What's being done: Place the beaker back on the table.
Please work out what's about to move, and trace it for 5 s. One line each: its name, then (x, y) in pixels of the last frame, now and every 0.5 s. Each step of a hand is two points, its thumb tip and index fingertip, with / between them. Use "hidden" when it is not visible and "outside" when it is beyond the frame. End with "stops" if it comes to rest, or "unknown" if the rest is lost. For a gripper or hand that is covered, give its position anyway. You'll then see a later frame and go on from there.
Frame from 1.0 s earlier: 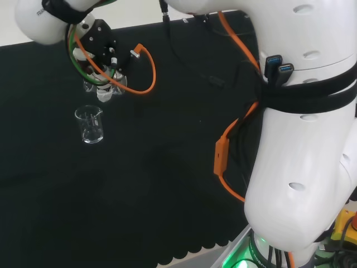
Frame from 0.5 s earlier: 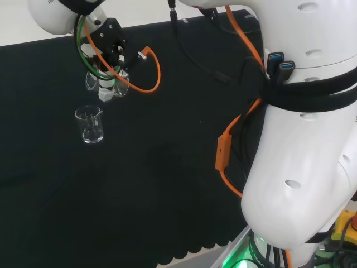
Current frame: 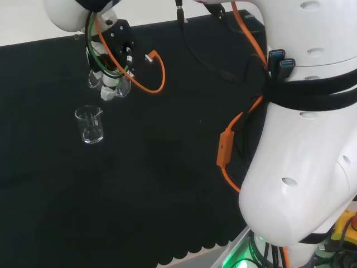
clear glass beaker: (110, 83) (111, 85) (113, 85) (116, 88) (119, 91) (121, 94) (121, 96) (121, 98) (121, 99) (121, 101) (122, 104)
five-fingered robot hand: (106, 98)/(97, 76) (107, 99)/(100, 77) (109, 100)/(102, 78) (111, 101)/(105, 80) (114, 103)/(109, 82) (115, 105)/(112, 84) (114, 107)/(112, 86) (113, 108)/(112, 88) (114, 109)/(113, 89) (115, 111)/(114, 91) (116, 113)/(115, 95)

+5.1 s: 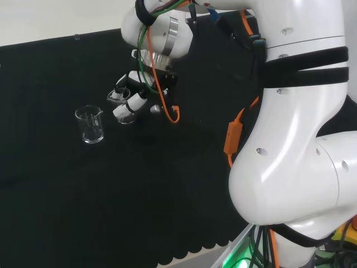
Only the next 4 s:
five-fingered robot hand: (117, 114)/(115, 95) (114, 116)/(114, 97) (115, 116)/(115, 97) (116, 115)/(115, 96) (116, 114)/(115, 95) (118, 112)/(116, 91) (120, 109)/(117, 86) (124, 104)/(121, 80) (128, 100)/(124, 75)

